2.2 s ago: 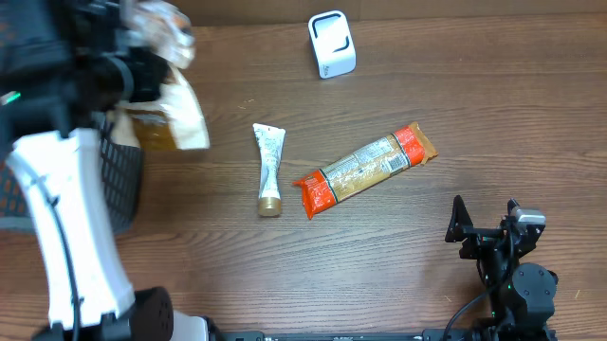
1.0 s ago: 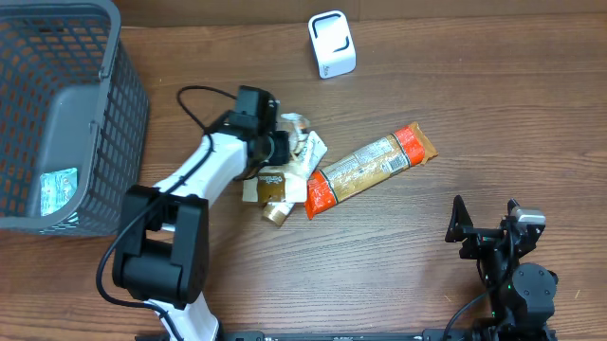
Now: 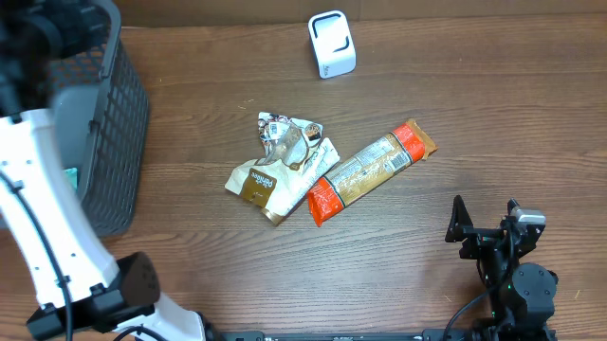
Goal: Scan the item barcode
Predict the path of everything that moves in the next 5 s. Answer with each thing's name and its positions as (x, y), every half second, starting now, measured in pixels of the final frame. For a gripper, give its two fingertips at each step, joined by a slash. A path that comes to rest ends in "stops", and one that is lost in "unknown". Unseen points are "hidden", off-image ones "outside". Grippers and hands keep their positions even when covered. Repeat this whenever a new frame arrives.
small teal packet: (59, 191) (59, 191) (59, 191) (59, 191) hidden hidden hidden hidden (308, 90) hidden hidden
robot's left gripper: (19, 38)/(82, 14) (8, 120)/(58, 91) (17, 138)/(67, 115) (14, 164)/(62, 142) (25, 178)/(72, 158) (51, 187)/(74, 177) (54, 168)/(55, 168) (15, 53)/(16, 53) (260, 72)/(260, 72) (381, 112)/(381, 112) (384, 130)/(385, 131)

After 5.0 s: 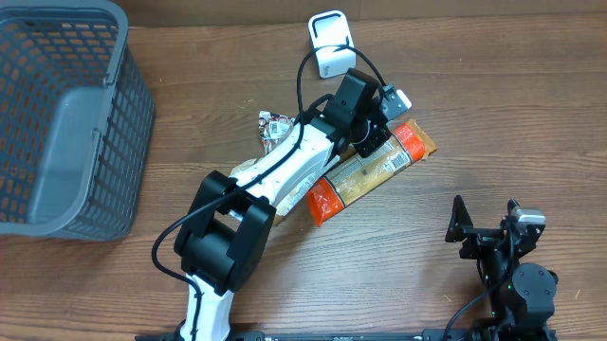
small teal packet: hidden (357, 161) (361, 164) (365, 167) (365, 167) (365, 167) (365, 168) (365, 168) (357, 174) (363, 144) (374, 85)
robot's left gripper: (384, 130)/(385, 131) (388, 150)/(388, 150) (384, 156)/(422, 167) (314, 60)/(356, 64) (229, 64)/(274, 74) (223, 65)/(270, 75) stops
robot's right gripper: (461, 206)/(513, 208) (461, 206)/(513, 208) (461, 206)/(513, 208) (460, 206)/(513, 208) (430, 209)/(471, 204) (406, 160)/(442, 167) (375, 164)/(404, 170) (374, 160)/(394, 162) (368, 172)/(369, 172) (380, 142)/(381, 142) (387, 80)/(387, 80)

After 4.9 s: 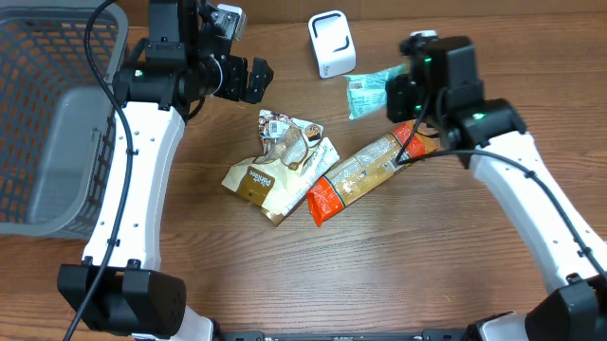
small teal packet: (375, 91) (371, 61) (359, 43) (347, 26) (335, 9) (339, 16) (340, 19) hidden hidden (532, 135) (527, 146)
robot's right gripper: (392, 89)/(392, 89) (391, 58)/(391, 57) outside (339, 11)/(339, 11) (335, 7)/(335, 7) (339, 14)/(339, 14) (341, 19)/(341, 19) (425, 12)/(425, 12) (581, 125)/(581, 125) (553, 158)/(553, 158) (545, 149)/(557, 173)

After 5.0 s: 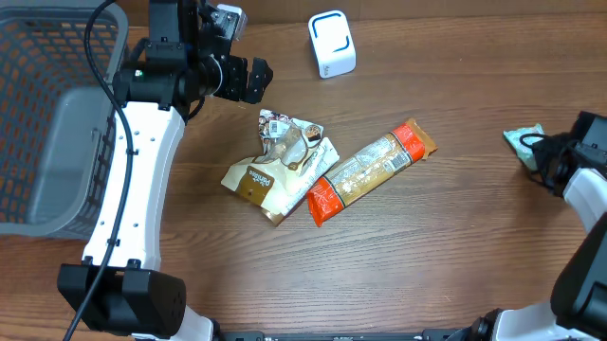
spaghetti pack with orange ends: (371, 171) (371, 171) (371, 171) (378, 172) (390, 174) (427, 162) (435, 159) (425, 168) (417, 192) (414, 196) (411, 194)
robot's right gripper: (545, 149)/(557, 173) (531, 99)/(561, 135) (361, 138)/(386, 149) (311, 166)/(334, 175) (338, 188)/(368, 199) (419, 164)/(457, 172) (418, 90)/(451, 102) (375, 126)/(404, 128) (360, 181)/(390, 178) (467, 177)/(513, 197) (465, 212)/(500, 230)

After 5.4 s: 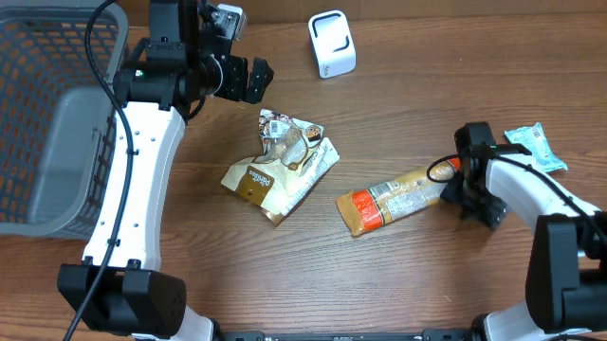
spaghetti pack with orange ends: (410, 193) (394, 176) (394, 176) (389, 172) (385, 167) (380, 163) (371, 166) (384, 168) (404, 170) (389, 189) (393, 188)
robot's right gripper: (458, 203)/(491, 220) (412, 153)/(449, 161) (380, 173)/(412, 188) (383, 178)/(407, 193) (382, 170)/(403, 185) (385, 169)/(389, 172) (376, 170)/(378, 172) (374, 175)/(374, 175) (409, 162)/(409, 162) (385, 186)/(389, 186) (367, 180)/(402, 177)

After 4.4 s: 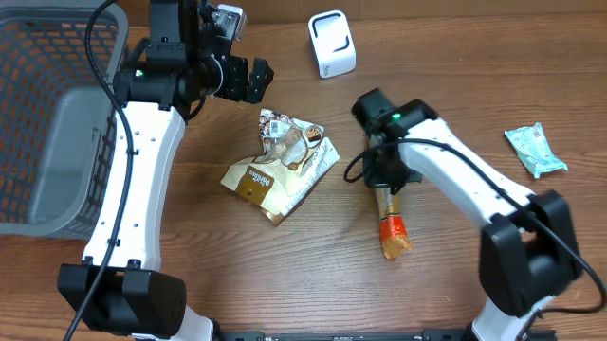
spaghetti pack with orange ends: (388, 189) (391, 188) (401, 188) (401, 188) (364, 188) (375, 191) (429, 213) (413, 211) (403, 211) stops
robot's right gripper: (389, 187)/(390, 187) (365, 183)/(397, 179) (393, 165)/(432, 167) (384, 173)/(415, 179) (368, 176)/(370, 177) (382, 177)/(384, 177) (438, 196)/(439, 196) (386, 196)/(418, 193) (388, 203)/(434, 201) (372, 207)/(410, 203) (394, 215)/(410, 213)

